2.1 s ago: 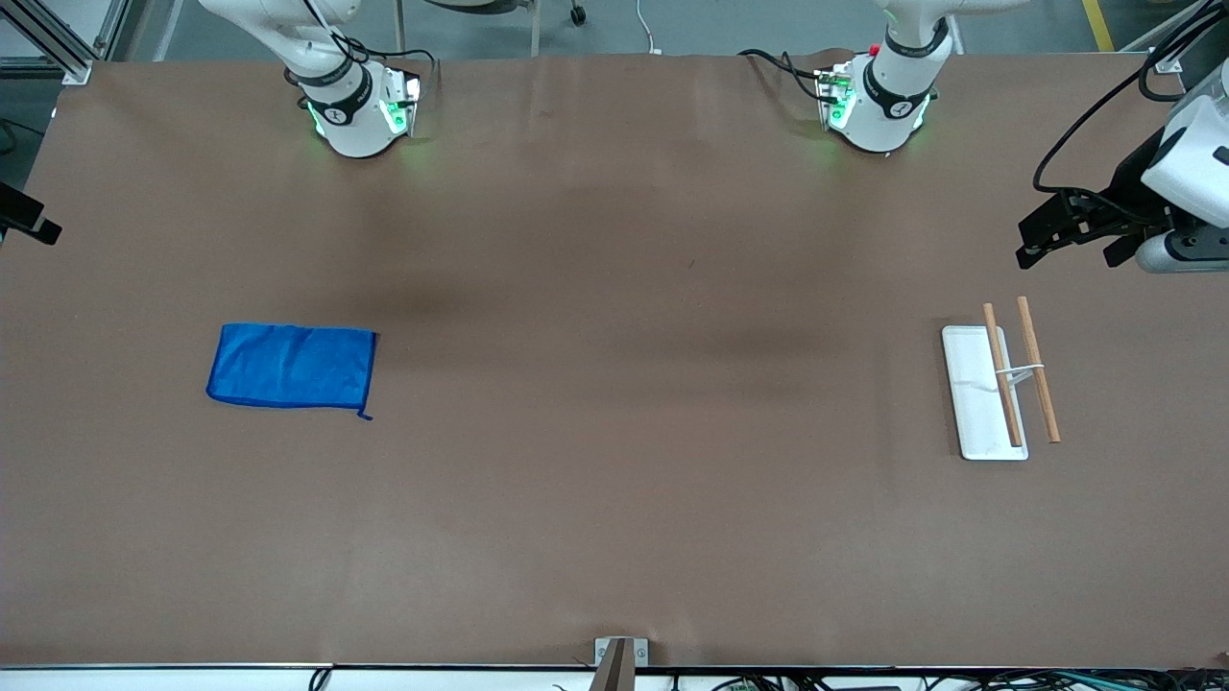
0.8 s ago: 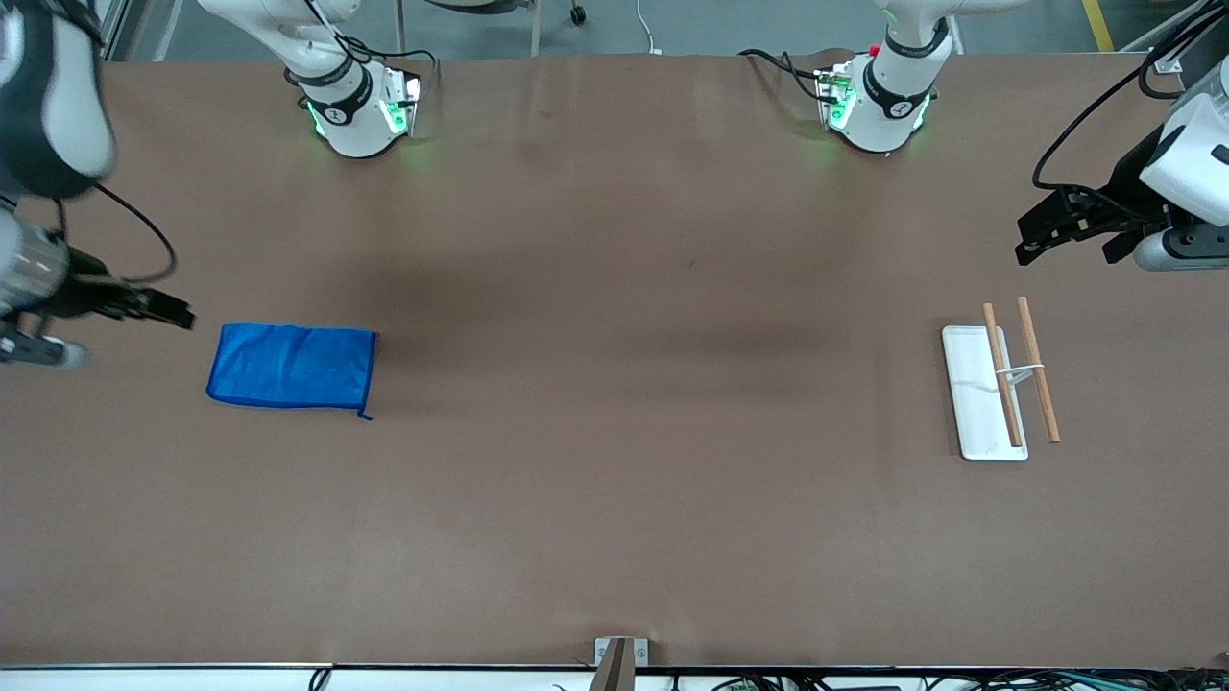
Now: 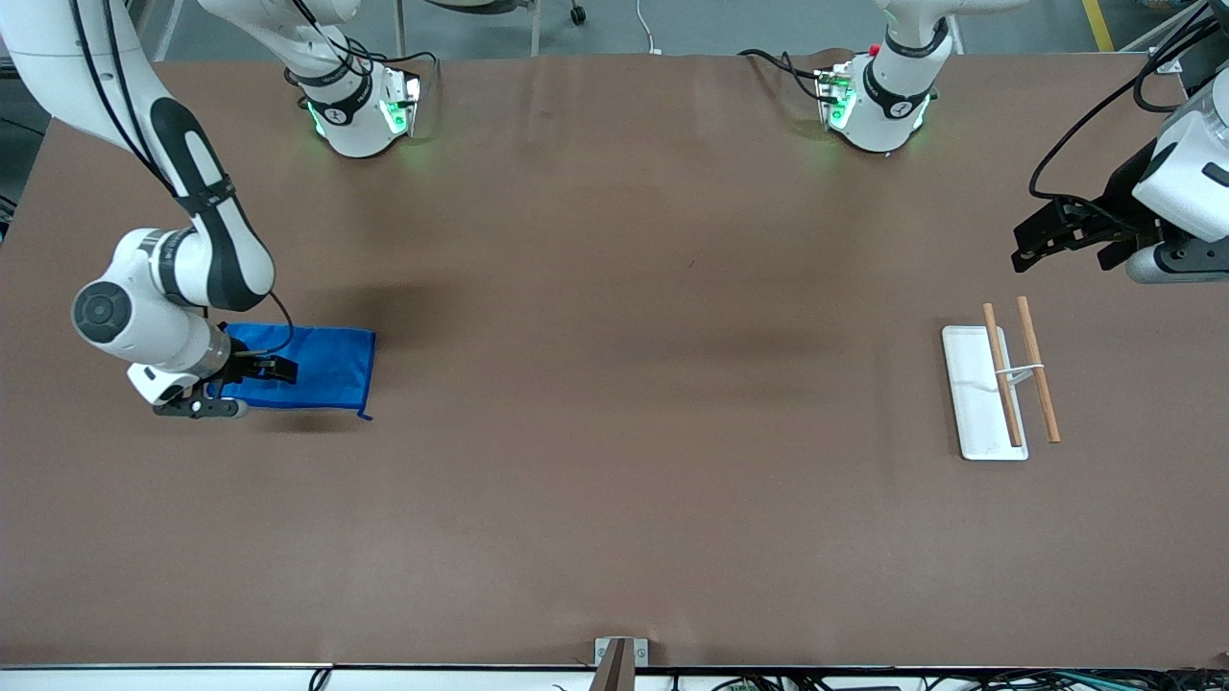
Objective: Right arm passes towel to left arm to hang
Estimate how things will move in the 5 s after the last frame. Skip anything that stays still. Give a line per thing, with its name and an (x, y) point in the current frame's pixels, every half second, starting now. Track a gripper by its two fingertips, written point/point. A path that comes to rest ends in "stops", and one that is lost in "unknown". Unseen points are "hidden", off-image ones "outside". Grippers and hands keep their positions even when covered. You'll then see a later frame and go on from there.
blue towel: (292, 367) (292, 367) (294, 367) (296, 367) (292, 366) (304, 360) (458, 360) (598, 333) (667, 270) (705, 245) (723, 247)
robot's left gripper: (1019, 265)/(1097, 263) (1019, 266)/(1097, 264) (1022, 267)/(1100, 264) (1024, 267)/(1102, 264) (1032, 259)/(1111, 255) (1039, 255)/(1119, 250) (1030, 246)/(1109, 251) (977, 230)/(1031, 254) (930, 199)/(954, 234) (908, 195)/(898, 228) (888, 200)/(856, 228)
robot's right gripper: (239, 378)/(288, 378) (234, 372)/(280, 372) (253, 366)/(287, 366) (270, 368)/(275, 368) (243, 361)/(246, 361) (268, 358)/(271, 358) (431, 359)/(433, 359) (599, 328)/(600, 327) (677, 264)/(677, 264) (718, 239)/(717, 239) (730, 244)/(729, 244)

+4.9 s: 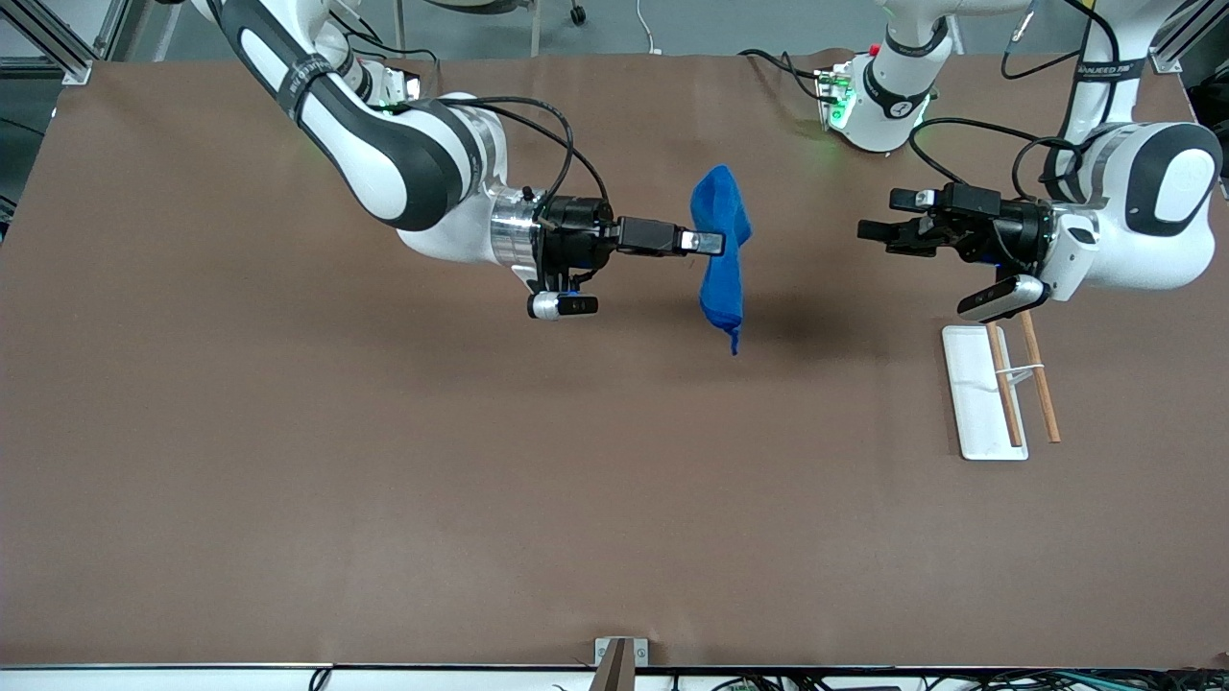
blue towel: (722, 250) (728, 235) (731, 229) (729, 228) (732, 230) (729, 251) (755, 290) (820, 331) (941, 353) (1016, 357) (1044, 357)
robot's left gripper: (891, 199)/(861, 227) (829, 215)/(806, 240) (779, 234)/(762, 256) (745, 246)/(731, 266) (739, 261)/(737, 265) (747, 268)/(746, 268) (763, 272)/(763, 273) (848, 301)/(848, 301) (983, 327)/(984, 328) (1086, 347)/(1087, 347) (1142, 333)/(1142, 334)
robot's right gripper: (730, 245)/(729, 244) (739, 231)/(738, 231) (744, 223)/(744, 222) (744, 223)/(744, 223) (744, 223)/(744, 223) (742, 229)/(741, 228) (676, 309)/(679, 299) (574, 378)/(594, 358) (434, 417)/(459, 394) (293, 413)/(341, 401) (121, 350)/(185, 358)

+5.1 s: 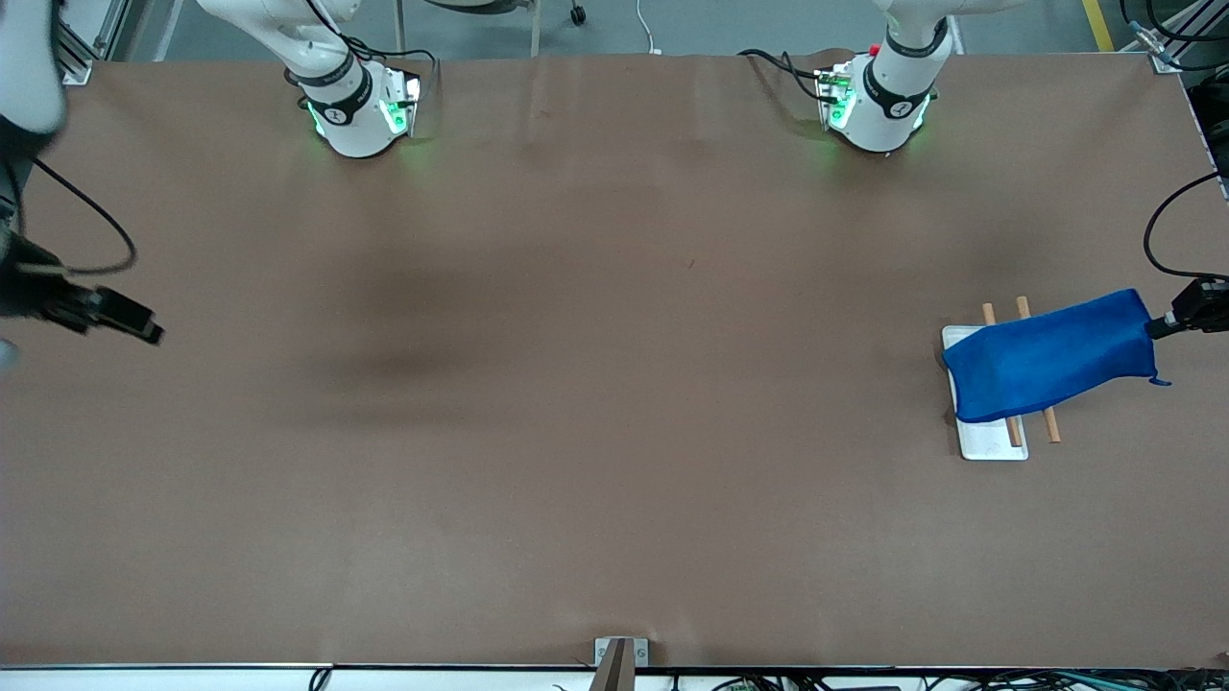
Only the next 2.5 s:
blue towel: (1050, 357) (1022, 364) (999, 370) stops
robot's left gripper: (1148, 333)/(1148, 334) (1152, 332)/(1168, 337) (1115, 350)/(1171, 351) (1029, 317)/(1098, 316) (1070, 260)/(1150, 260) (1078, 252)/(1158, 249)
robot's right gripper: (91, 326)/(157, 336) outside/(70, 250) outside/(66, 242) outside/(60, 242) stops

